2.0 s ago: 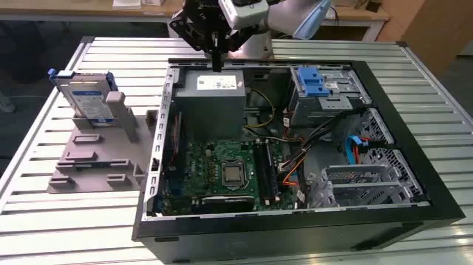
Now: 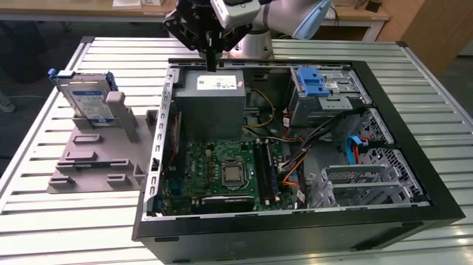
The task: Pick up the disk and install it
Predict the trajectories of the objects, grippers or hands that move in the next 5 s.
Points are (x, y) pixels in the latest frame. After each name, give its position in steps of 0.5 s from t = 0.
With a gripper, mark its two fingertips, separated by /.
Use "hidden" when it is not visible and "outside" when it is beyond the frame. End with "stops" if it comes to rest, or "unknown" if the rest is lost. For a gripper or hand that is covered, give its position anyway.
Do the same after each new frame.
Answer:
gripper: (214, 69)/(213, 69) (210, 69)/(210, 69) (210, 69)/(209, 69) (209, 68)/(208, 68) (207, 68)/(206, 68) (205, 68)/(205, 68) (204, 68)/(204, 68) (203, 68)/(203, 68) stops

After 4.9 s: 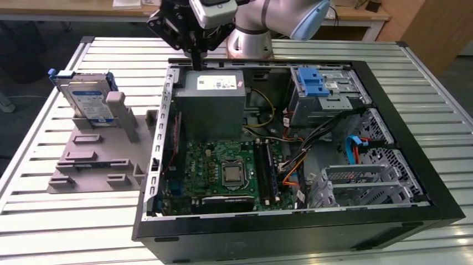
gripper: (200, 69)/(200, 69) (199, 69)/(199, 69) (198, 70)/(197, 70) (196, 70)/(196, 70) (195, 71)/(194, 71) (193, 72)/(192, 72) (191, 72)/(190, 72) (189, 73)/(189, 73) (187, 74)/(186, 74) (184, 74)/(184, 74) (180, 73)/(180, 73)

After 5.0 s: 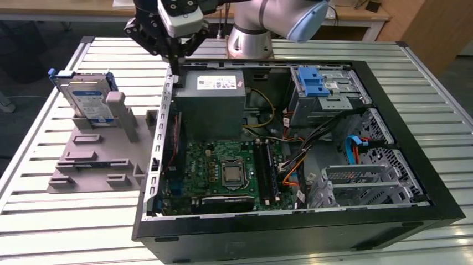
gripper: (180, 73)/(180, 73) (176, 71)/(175, 71) (171, 69)/(171, 69) (170, 69)/(169, 69) (169, 69)/(169, 69) (166, 69)/(166, 69) (162, 68)/(161, 68) (156, 67)/(156, 67) (150, 67)/(149, 67) (142, 66)/(142, 66) (133, 66)/(132, 66)

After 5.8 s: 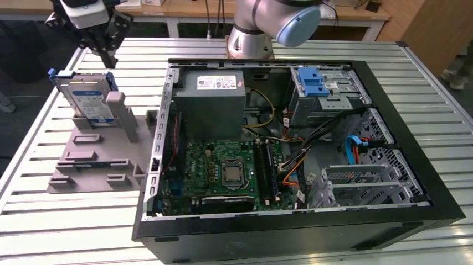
gripper: (114, 66)/(114, 66) (104, 66)/(104, 66) (93, 65)/(93, 65) (83, 65)/(83, 65) (72, 65)/(72, 65) (65, 65)/(64, 65) stops

